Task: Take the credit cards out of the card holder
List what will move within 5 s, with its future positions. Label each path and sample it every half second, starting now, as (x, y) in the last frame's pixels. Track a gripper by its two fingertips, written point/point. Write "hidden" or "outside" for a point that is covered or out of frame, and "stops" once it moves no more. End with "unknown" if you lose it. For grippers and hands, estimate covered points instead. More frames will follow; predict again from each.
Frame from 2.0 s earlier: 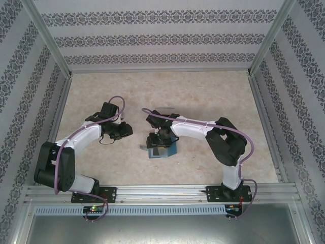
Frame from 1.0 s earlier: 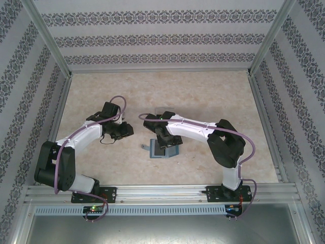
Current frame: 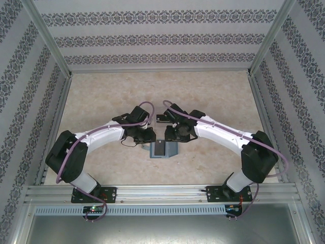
robot's right gripper: (169, 139)/(176, 139) (158, 142)/(162, 143) (159, 144)/(163, 145) (162, 144)/(167, 145) (165, 144)/(171, 145) (165, 142)/(171, 144) (161, 143)/(166, 144) (161, 144)/(165, 146) (165, 144)/(170, 145) (165, 144)/(169, 146) (162, 145)/(166, 146)

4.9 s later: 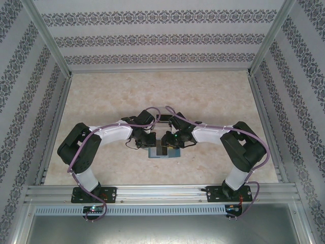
black credit card: (162, 147) (161, 147) (164, 147) (169, 146) (173, 141) (172, 132) (168, 119) (165, 116) (165, 117) stops
robot's left gripper: (153, 146)/(154, 146) (153, 146)/(154, 146) (153, 146)/(154, 146) (152, 146)/(154, 146) (153, 145)/(155, 145) (153, 143)/(155, 143) (146, 143)/(148, 143) (140, 144)/(143, 144) stops
robot's right gripper: (163, 145)/(167, 146) (163, 144)/(164, 145) (165, 144)/(166, 144) (172, 141)/(172, 142) (176, 137)/(176, 137) (173, 129)/(173, 129) (168, 117)/(168, 116) (164, 112)/(164, 112) (163, 113)/(163, 113) (164, 117)/(164, 116) (163, 120)/(163, 120)

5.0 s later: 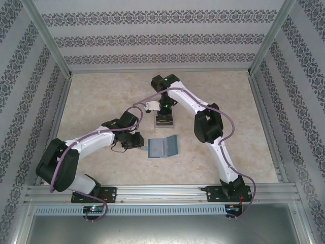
blue card holder: (163, 147) (163, 147) (163, 147) (163, 147) (163, 147) (163, 147) (164, 147) (167, 147) (170, 147) stops
robot's left gripper: (139, 145)/(142, 145) (139, 144)/(142, 144) (138, 139)/(141, 138) (129, 135)/(132, 134) (128, 135)/(131, 134) (129, 135)/(131, 134) (129, 135)/(132, 134) (132, 135)/(135, 134) (137, 134)/(140, 133) (139, 133)/(142, 132) (149, 135)/(152, 135)
robot's right gripper: (163, 120)/(163, 120) (161, 116)/(162, 112) (163, 112)/(166, 107) (157, 127)/(161, 126) (147, 141)/(152, 141) (146, 148)/(152, 148) (147, 148)/(154, 149) (154, 149)/(161, 149) (163, 149)/(170, 148) (169, 147)/(177, 146) (178, 145)/(186, 144)

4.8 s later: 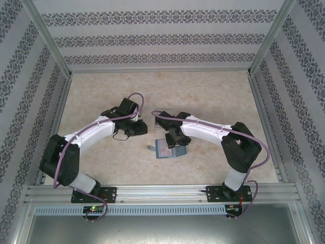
robot's left gripper: (143, 132)/(146, 132) (155, 141)/(158, 141) (157, 145)/(160, 145) (155, 146)/(157, 146) (154, 149)/(156, 149) (154, 149)/(156, 149) (153, 149)/(155, 149) (153, 149)/(155, 149) (151, 149)/(153, 149) (156, 145)/(157, 145) (155, 148)/(156, 148)
robot's right gripper: (173, 145)/(181, 144) (182, 148)/(190, 147) (177, 150)/(183, 150) (176, 145)/(182, 145) (168, 143)/(172, 143) (161, 146)/(164, 147) (162, 146)/(165, 147) (164, 147)/(167, 148) (166, 146)/(169, 146) stops

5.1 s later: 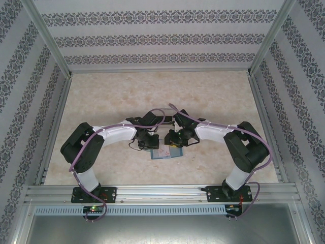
pale pink credit card: (164, 148) (164, 148) (163, 148) (164, 148) (169, 147) (174, 140) (172, 125) (167, 109) (164, 108) (164, 110) (163, 112)
robot's left gripper: (155, 148)/(156, 148) (155, 148)/(156, 148) (154, 148)/(156, 148) (154, 148)/(156, 148) (153, 148)/(155, 148) (151, 146)/(153, 146) (143, 139)/(145, 139) (133, 143)/(136, 142) stops
robot's right gripper: (166, 144)/(170, 145) (165, 145)/(169, 146) (164, 145)/(166, 146) (165, 145)/(166, 146) (172, 143)/(172, 143) (177, 139)/(177, 139) (173, 122)/(173, 122) (167, 109)/(167, 108) (165, 109)/(165, 109) (164, 109)/(164, 108) (162, 113)/(162, 113)

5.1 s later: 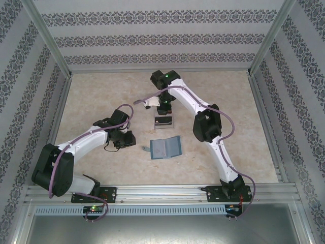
robot's left gripper: (131, 144)/(134, 144) (132, 143)/(134, 143) (133, 143)/(136, 142) (142, 145)/(144, 145) (147, 145)/(149, 145) (137, 137)/(139, 136) (130, 138)/(132, 137) (130, 138)/(133, 137) (132, 137)/(135, 136) (136, 137)/(138, 136) (139, 135)/(142, 135)
robot's right gripper: (162, 114)/(162, 114) (162, 113)/(162, 109) (162, 105)/(163, 100) (170, 109)/(175, 104) (171, 122)/(177, 121) (156, 139)/(161, 139) (148, 147)/(154, 148) (150, 149)/(156, 150) (156, 149)/(163, 149) (162, 147)/(170, 145) (167, 147)/(176, 145)

